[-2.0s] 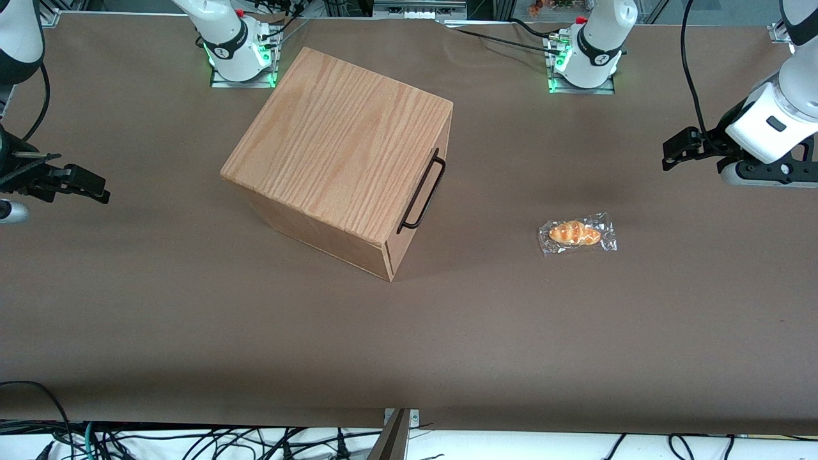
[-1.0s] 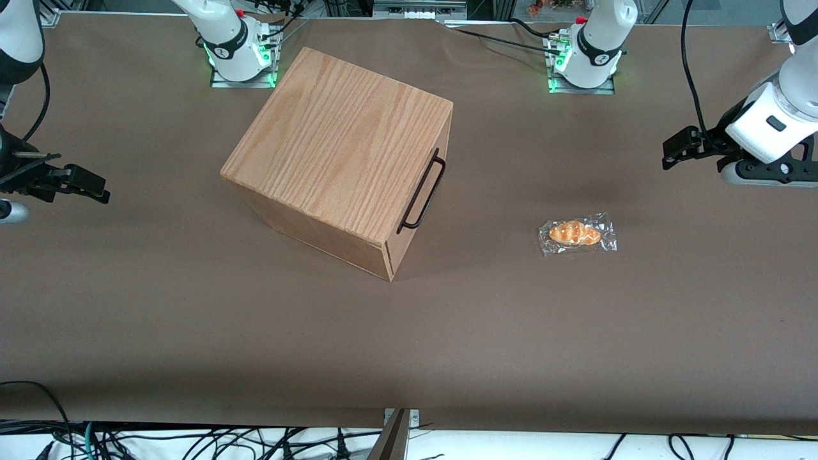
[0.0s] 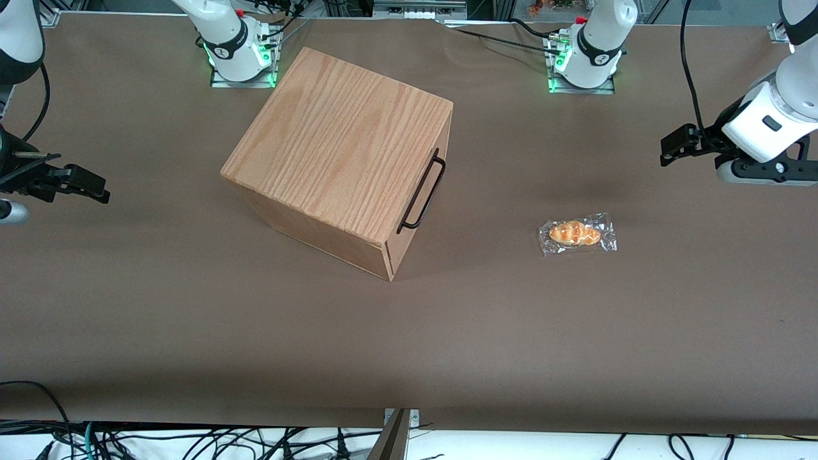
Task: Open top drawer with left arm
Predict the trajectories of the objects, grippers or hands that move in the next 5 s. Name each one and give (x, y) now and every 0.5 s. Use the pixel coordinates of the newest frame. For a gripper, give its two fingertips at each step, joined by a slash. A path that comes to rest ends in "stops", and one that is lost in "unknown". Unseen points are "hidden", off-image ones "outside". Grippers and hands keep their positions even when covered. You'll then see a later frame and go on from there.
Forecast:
wooden top drawer with black handle: (367, 170) (367, 170) (367, 170) (367, 170) (367, 170) (367, 170) (367, 170) (368, 170) (376, 174) (393, 182) (409, 188)
gripper: (663, 161)/(713, 163) (596, 152)/(643, 161) (494, 169)/(537, 186) (447, 194)/(486, 214) (429, 195)/(465, 216) (425, 192)/(459, 216) (424, 194)/(456, 217) (427, 198)/(459, 221) (433, 202)/(466, 223) (452, 212)/(486, 232) (468, 219)/(503, 237)

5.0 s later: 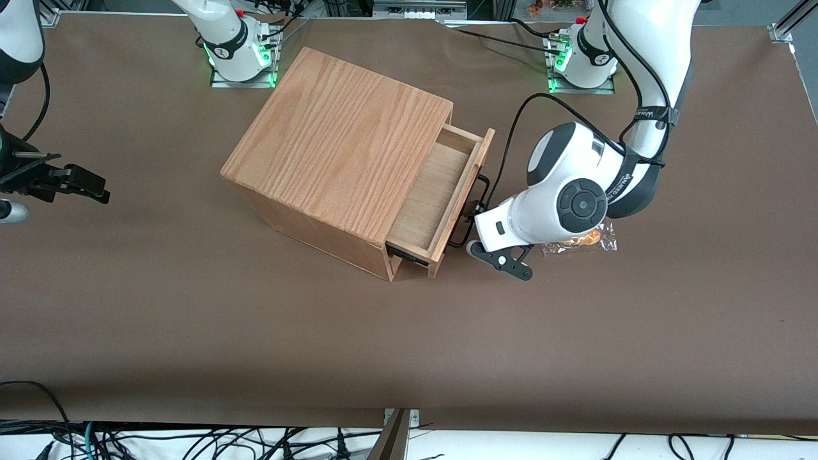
wooden top drawer with black handle: (409, 188) (419, 192) (425, 196) (432, 198) (432, 198) (433, 199) stops
gripper: (468, 219)/(503, 237) (477, 223)/(512, 240) (486, 226)/(521, 244) (493, 228)/(528, 247) (493, 227)/(528, 247) (494, 228)/(529, 248) (496, 229)/(531, 248) (499, 230)/(535, 249) (499, 225)/(534, 244) (508, 210)/(545, 230) (596, 193)/(645, 212)

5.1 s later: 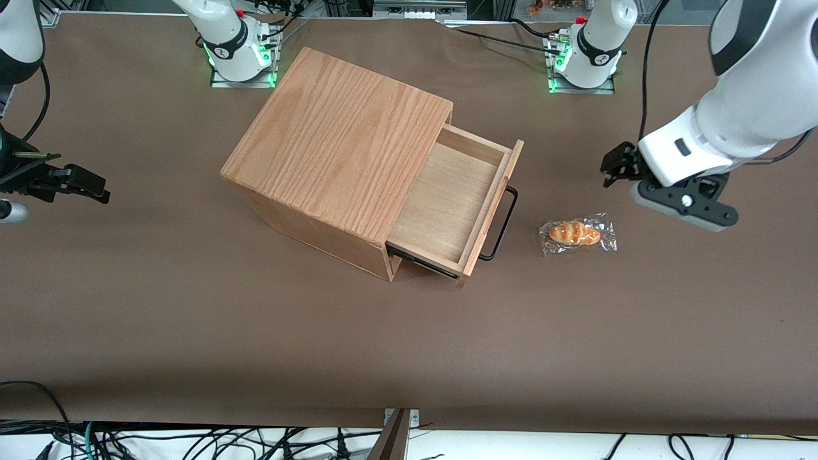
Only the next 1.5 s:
gripper: (606, 184)/(656, 202) (671, 176)/(726, 186) (661, 165)/(712, 173) (656, 164)/(707, 171)

